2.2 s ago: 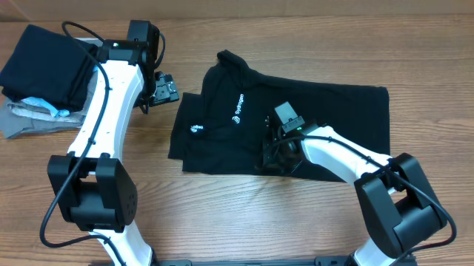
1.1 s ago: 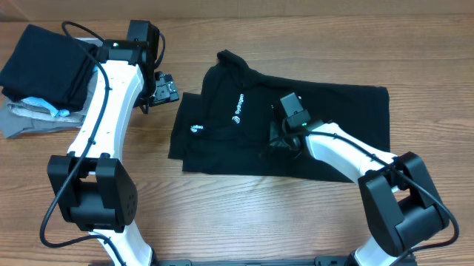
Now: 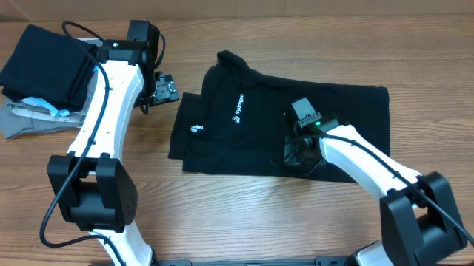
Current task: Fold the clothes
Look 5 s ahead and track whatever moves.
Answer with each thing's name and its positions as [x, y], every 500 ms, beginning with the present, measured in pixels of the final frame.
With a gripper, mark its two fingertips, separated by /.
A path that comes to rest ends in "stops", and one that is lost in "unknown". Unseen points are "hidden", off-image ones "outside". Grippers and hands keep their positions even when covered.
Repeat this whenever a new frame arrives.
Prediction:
robot's left gripper: [129, 109]/[166, 99] [129, 109]/[166, 99] [129, 109]/[166, 99] [129, 109]/[166, 99] [129, 109]/[166, 99] [129, 109]/[166, 99] [129, 109]/[166, 99] [129, 109]/[166, 99] [129, 109]/[166, 98] [161, 81]/[186, 75] [201, 29]/[228, 30]
robot's right gripper: [298, 160]/[299, 160] [306, 153]/[306, 153] [330, 142]/[330, 142] [342, 155]/[343, 155] [354, 171]/[354, 171] [352, 172]/[352, 172] [362, 153]/[362, 153] [372, 128]/[379, 131] [383, 99]/[399, 107] [377, 100]/[394, 107] [380, 91]/[396, 98]

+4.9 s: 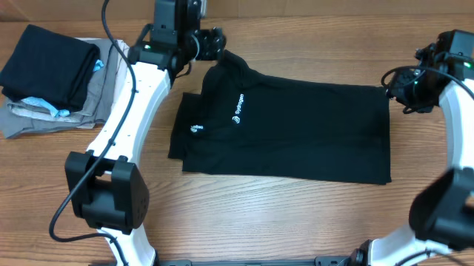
robot's left gripper: [197, 38]/[224, 38] [212, 37]/[234, 39] [207, 49]/[225, 54] [208, 43]/[224, 48] [209, 53]/[224, 58] [213, 53]/[221, 56] [213, 53]/[221, 56] [215, 55]/[219, 56] [217, 55]/[217, 55] [212, 34]/[213, 34] [202, 72]/[202, 72]
robot's right gripper: [385, 91]/[402, 99] [380, 84]/[397, 91] [383, 82]/[400, 89] [380, 84]/[397, 90] [383, 82]/[400, 88] [376, 88]/[395, 95] [374, 89]/[392, 96] [379, 94]/[384, 95] [377, 92]/[377, 92] [375, 93]/[375, 93] [384, 104]/[384, 104]

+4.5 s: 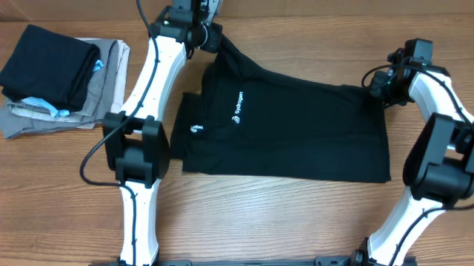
black t-shirt: [278, 123] [276, 129] [274, 136] [273, 141] stops
robot's left gripper: [212, 34]/[213, 34] [202, 72]/[202, 72] [198, 104]/[198, 104] [205, 109]/[205, 109] [195, 121]/[196, 121] [192, 138]/[192, 138] [169, 147]/[202, 142] [181, 102]/[184, 101] [214, 121]/[214, 121] [207, 131]/[207, 131] [206, 131]/[206, 131]
robot's right gripper: [375, 93]/[375, 93] [384, 104]/[384, 104] [388, 132]/[388, 132] [388, 152]/[388, 152] [389, 153]/[389, 153] [388, 156]/[388, 156] [380, 157]/[394, 164] [387, 128]/[388, 128] [341, 143]/[342, 143] [338, 163]/[338, 163] [341, 177]/[341, 177]

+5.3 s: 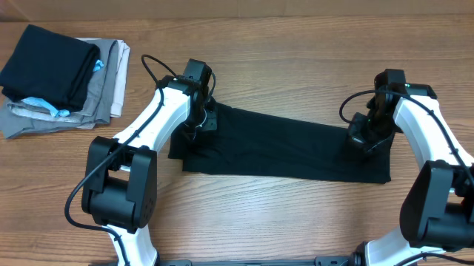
robot's left gripper: [205, 132]/[206, 132] [206, 131]/[206, 131] [206, 131]/[206, 131] [201, 103]/[201, 103] [146, 101]/[150, 99] [137, 105]/[150, 99] stops
robot's right gripper: [354, 149]/[354, 149] [370, 167]/[370, 167] [376, 177]/[376, 177] [310, 134]/[310, 134] [249, 147]/[256, 143] [236, 159]/[249, 150] [234, 157]/[247, 148] [236, 153]/[250, 144] [242, 152]/[247, 148] [240, 154]/[240, 154] [229, 166]/[241, 161]

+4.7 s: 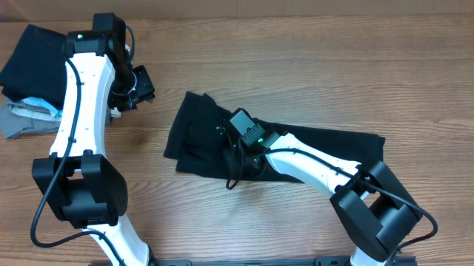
black t-shirt: [267, 147] [267, 147] [267, 147] [265, 146] [256, 143] [247, 140] [241, 137] stops
robot's left gripper: [137, 107]/[150, 100] [150, 104]/[159, 100] [202, 117]/[203, 117] [194, 148]/[194, 148] [188, 146]/[188, 146] [170, 133]/[170, 133] [165, 82]/[175, 78] [128, 89]/[152, 78] [116, 91]/[149, 76] stops
robot's right gripper: [234, 161]/[234, 161] [242, 150]/[258, 145] [337, 131]/[359, 138] [358, 147]/[379, 158] [357, 145]/[379, 157] [357, 145]/[379, 157] [346, 154]/[367, 166] [341, 160]/[361, 171] [343, 163]/[361, 171] [339, 165]/[356, 169] [344, 166]/[344, 166]

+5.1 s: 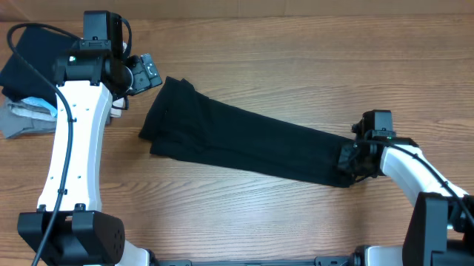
black t-shirt: [241, 137] [261, 137] [267, 137] [254, 136] [245, 135] [244, 135] [244, 135] [244, 135] [244, 135] [260, 136] [281, 138]
robot's right gripper: [345, 166]/[345, 166] [380, 160]/[381, 161] [372, 141]/[373, 142] [322, 135]/[323, 135] [289, 134]/[289, 134] [264, 126]/[278, 130] [266, 116]/[286, 123] [305, 136]/[326, 144] [310, 151]/[325, 158] [306, 148]/[315, 153] [320, 153]/[320, 154]

